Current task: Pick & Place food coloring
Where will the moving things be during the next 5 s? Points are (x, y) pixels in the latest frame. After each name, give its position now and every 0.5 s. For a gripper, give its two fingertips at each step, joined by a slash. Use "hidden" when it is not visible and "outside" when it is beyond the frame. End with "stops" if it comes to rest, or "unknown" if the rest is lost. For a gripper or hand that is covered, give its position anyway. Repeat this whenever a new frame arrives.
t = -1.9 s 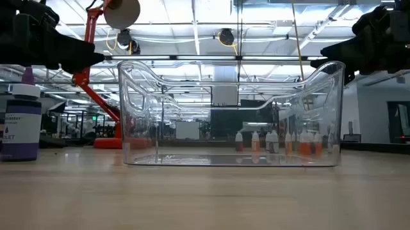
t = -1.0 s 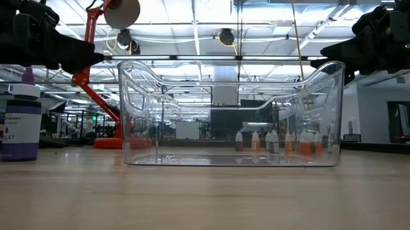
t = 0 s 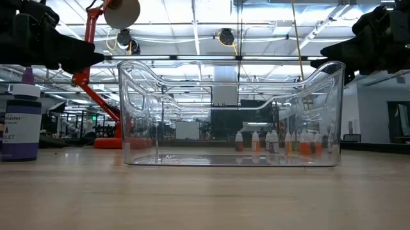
robot's right gripper: (320, 54)/(313, 64) (320, 54)/(313, 64) (320, 54)/(313, 64) (320, 54)/(313, 64) (320, 54)/(313, 64) (319, 41)/(312, 52) (320, 33)/(312, 45) (316, 38)/(311, 48) (335, 83)/(338, 82) (327, 111)/(331, 109) (333, 134)/(338, 131)

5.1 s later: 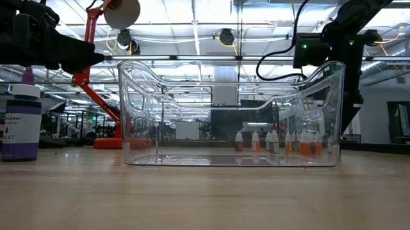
brown-label food coloring bottle: (331, 142) (331, 142) (331, 142) (331, 142) (327, 141) (318, 113) (264, 92) (210, 72) (173, 77) (164, 123) (159, 141)
robot's right gripper: (332, 135)/(338, 133) (331, 136)/(336, 134) (330, 140)/(336, 138) (331, 140)/(335, 138) (326, 138)/(327, 138) (316, 107)/(317, 108) (262, 30)/(263, 31) (195, 11)/(195, 13) (169, 84)/(170, 85) (159, 127)/(160, 127) (160, 140)/(161, 140)

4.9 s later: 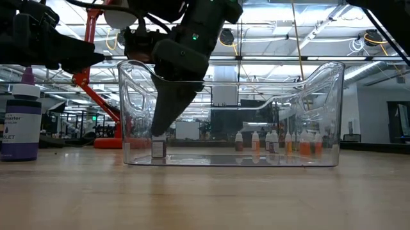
robot's right gripper: (160, 141)/(160, 141) (157, 94)/(161, 99) (241, 55)/(241, 56) (291, 88)/(297, 86) (308, 110)/(315, 108) (311, 127)/(317, 124) (315, 137)/(321, 134) stops

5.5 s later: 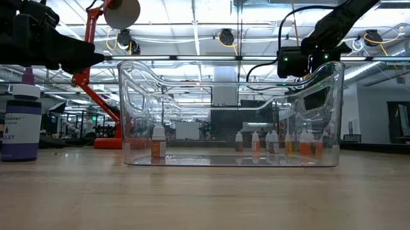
orange food coloring bottle: (319, 143) (307, 115) (247, 45) (227, 80) (207, 114) (192, 141) stops
robot's right gripper: (318, 137)/(319, 136) (304, 107)/(305, 107) (246, 39)/(246, 40) (192, 36)/(192, 37) (195, 116)/(194, 116) (189, 136)/(189, 136) (187, 128)/(188, 129) (220, 66)/(219, 69) (287, 83)/(288, 82) (307, 104)/(311, 105) (305, 125)/(309, 124)

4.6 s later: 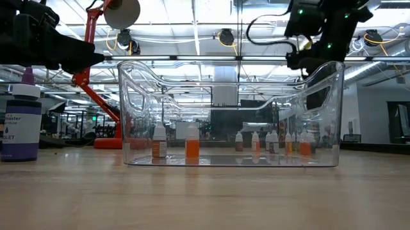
black food coloring bottle: (311, 142) (311, 142) (311, 142) (311, 142) (311, 142) (311, 142) (310, 136) (283, 86) (242, 56) (213, 72) (213, 112)
robot's right gripper: (307, 109)/(312, 109) (306, 129)/(309, 127) (305, 136)/(308, 134) (308, 140)/(312, 138) (307, 140)/(310, 138) (307, 140)/(309, 138) (306, 135)/(306, 134) (281, 79)/(281, 79) (238, 46)/(237, 47) (212, 72)/(212, 73) (208, 115)/(208, 115)

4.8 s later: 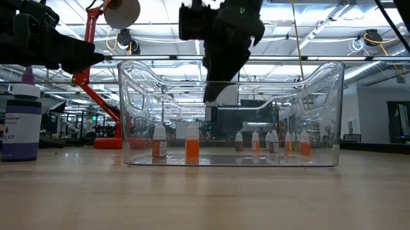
black food coloring bottle: (211, 107) (216, 119) (220, 131) (224, 141) stops
robot's right gripper: (207, 103)/(206, 103) (213, 125)/(212, 125) (218, 136)/(218, 136) (218, 135)/(217, 135) (229, 63)/(227, 70) (288, 72)/(289, 75) (306, 115)/(308, 117) (303, 127)/(305, 129) (300, 136)/(301, 137) (302, 138)/(303, 139) (297, 137)/(298, 137)

